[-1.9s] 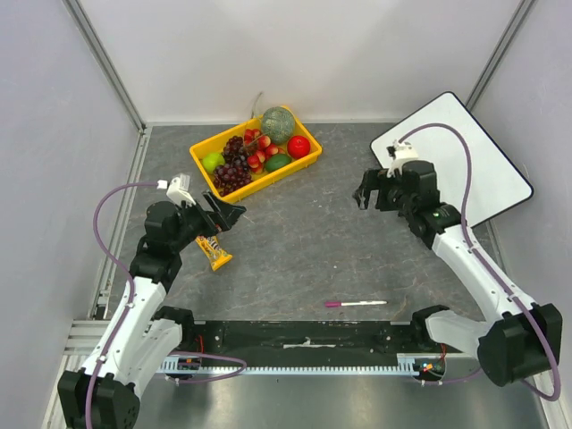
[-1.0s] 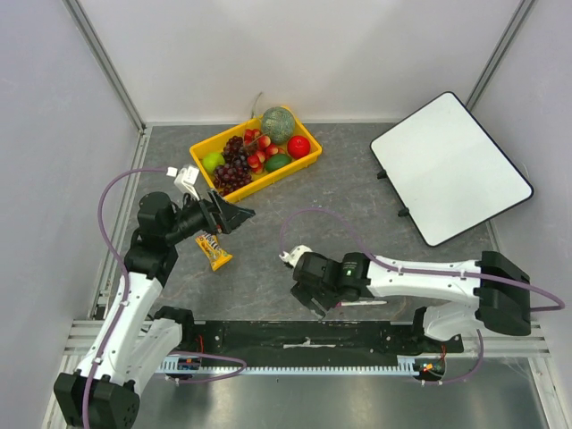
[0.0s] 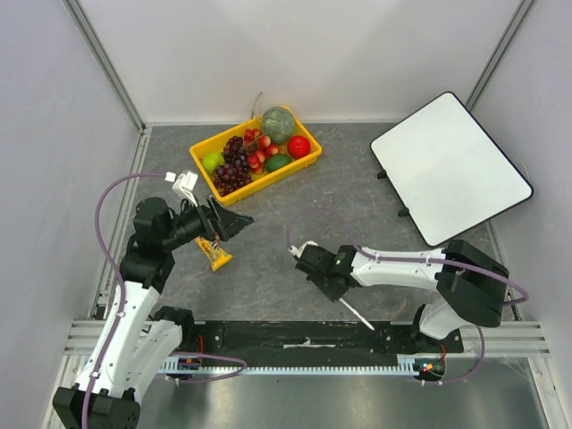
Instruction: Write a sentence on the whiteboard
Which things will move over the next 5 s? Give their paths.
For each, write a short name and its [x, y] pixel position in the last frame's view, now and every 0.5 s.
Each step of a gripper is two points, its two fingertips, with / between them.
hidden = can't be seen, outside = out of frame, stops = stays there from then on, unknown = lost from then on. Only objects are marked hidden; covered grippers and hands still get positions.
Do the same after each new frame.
white marker with magenta cap: [351, 309] [323, 265] [321, 212] [332, 183] [337, 180] [315, 162] [293, 157] [289, 167] [293, 176] stops
robot's left gripper: [235, 216]/[251, 218] [234, 213]/[251, 216] [251, 202]/[265, 209] [310, 203]/[319, 215] [326, 207]/[326, 207] [315, 192]/[315, 192] [275, 183]/[275, 183] [275, 199]/[275, 199] [279, 209]/[279, 209] stops
robot's right gripper: [334, 294]/[337, 291] [321, 259]/[321, 259] [315, 178]/[315, 178] [347, 162]/[347, 162] [346, 161]/[349, 162] [323, 165]/[350, 163] [300, 174]/[319, 161] [286, 185]/[287, 175] [285, 187]/[285, 183] [285, 188]/[285, 188] [285, 191]/[284, 189]

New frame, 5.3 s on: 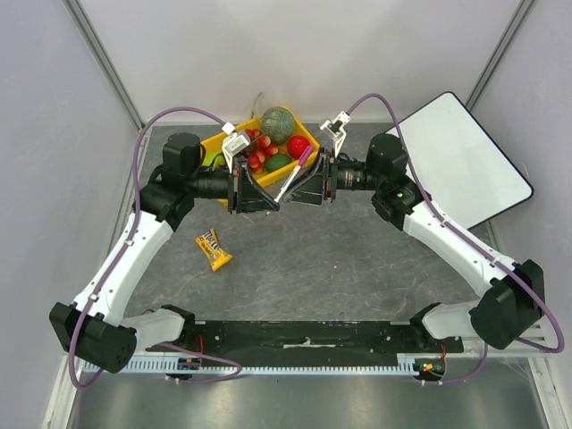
white marker with magenta cap: [293, 175] [277, 161] [269, 165] [263, 173] [264, 181] [266, 186] stops
robot's left gripper: [278, 206]/[278, 206] [265, 187]/[265, 187] [261, 197]/[261, 197] [254, 202]/[254, 202] [256, 209]/[256, 209] [258, 216]/[258, 216] stops
robot's right gripper: [285, 197]/[287, 190] [307, 196]/[328, 189] [349, 186]/[381, 191] [357, 197]/[387, 207] [367, 207]/[391, 221] [384, 209]/[402, 223] [387, 216]/[404, 230] [393, 209]/[408, 222] [398, 207]/[408, 216] [403, 210]/[407, 213] [402, 212]/[406, 215]

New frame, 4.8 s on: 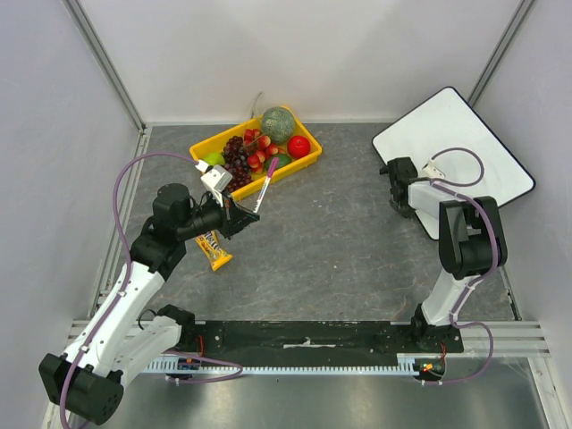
black-framed whiteboard: [454, 163] [446, 164] [426, 170] [406, 178] [384, 184] [351, 191] [318, 199] [293, 210] [288, 219] [288, 227] [288, 231]
robot's right gripper: [402, 210]/[406, 213] [400, 213]/[404, 216] [387, 225]/[391, 227] [380, 242]/[384, 244] [367, 249]/[371, 250] [348, 253]/[352, 253] [329, 262]/[334, 261] [313, 275]/[317, 274] [318, 282]/[322, 280] [323, 287]/[327, 286] [329, 304]/[353, 292]

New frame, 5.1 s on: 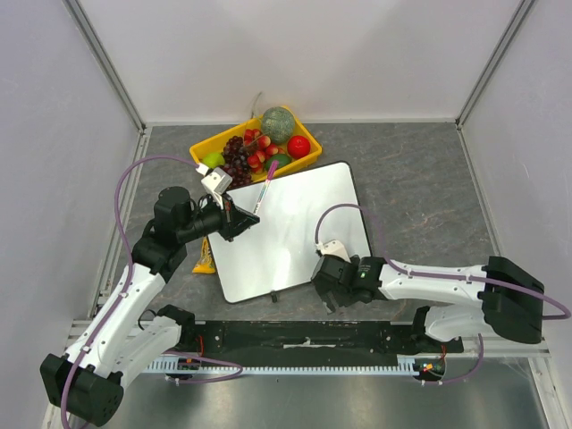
white marker with magenta cap: [265, 189] [266, 190] [269, 192] [274, 195] [277, 197] [278, 199] [278, 200] [279, 200] [294, 203] [309, 205] [320, 206]
robot's left gripper: [258, 217]/[258, 217] [258, 218]/[258, 218] [260, 220]/[260, 220] [265, 224]/[265, 224] [266, 225]/[266, 225] [267, 227]/[267, 227] [268, 227]/[268, 227] [268, 228]/[268, 228] [263, 220]/[272, 235] [271, 240]/[288, 251] [276, 283]/[300, 288]
robot's right gripper: [329, 304]/[356, 290] [311, 278]/[337, 261] [302, 223]/[327, 209] [283, 216]/[295, 198] [273, 212]/[281, 200] [268, 208]/[272, 199] [269, 211]/[271, 207] [270, 210]/[270, 210] [280, 213]/[280, 213] [304, 208]/[304, 208] [315, 210]/[315, 210]

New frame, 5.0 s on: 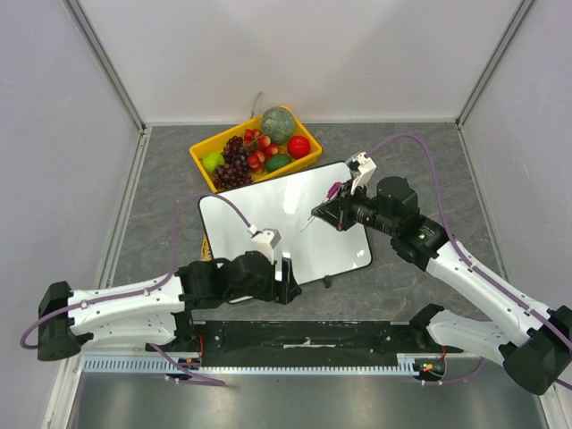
white marker with magenta cap: [321, 206] [328, 202] [334, 198] [340, 197] [344, 193] [348, 193] [350, 193] [350, 194] [351, 194] [352, 194] [352, 200]
black-framed whiteboard: [288, 231] [288, 231] [288, 231] [288, 231] [297, 227] [316, 226] [320, 230] [324, 237] stops
robot's left gripper: [276, 284]/[300, 289] [268, 296]/[289, 298] [265, 303]/[282, 303] [273, 298]/[283, 298] [284, 294]/[286, 294] [301, 293]/[302, 293] [303, 296]/[305, 297] [301, 303]/[304, 303] [296, 309]/[317, 315] [306, 286]/[331, 300] [288, 230]/[313, 241]
robot's right gripper: [315, 209]/[315, 209] [323, 205]/[323, 205] [328, 201]/[328, 201] [334, 199]/[334, 199] [338, 196]/[338, 196] [342, 195]/[342, 195] [344, 195]/[344, 195] [344, 196]/[344, 196] [344, 196]/[344, 196] [345, 196]/[345, 196] [346, 203]/[346, 203]

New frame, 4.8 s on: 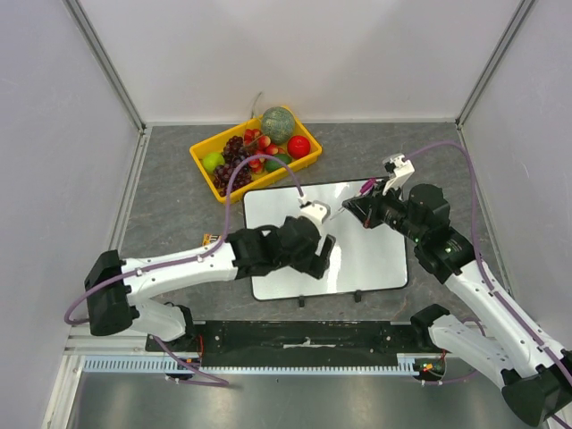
white marker with magenta cap: [353, 198] [350, 201] [347, 205] [345, 206] [343, 204] [341, 202] [341, 201] [341, 199] [342, 197] [343, 195] [344, 193]
robot's left gripper: [303, 251]/[327, 263] [263, 219]/[287, 225] [224, 221]/[246, 217] [231, 226]/[249, 221] [239, 225]/[254, 221] [242, 226]/[255, 223] [233, 224]/[249, 220] [200, 214]/[224, 208] [185, 223]/[213, 220] [180, 212]/[208, 209] [186, 214]/[214, 213]
robot's right gripper: [347, 202]/[347, 202] [344, 207]/[344, 207] [339, 207]/[339, 207] [338, 206]/[338, 206] [334, 205]/[334, 205] [335, 202]/[335, 202] [334, 202]/[334, 202] [334, 202]/[334, 202] [335, 198]/[335, 198] [336, 195]/[336, 195] [338, 194]/[338, 194]

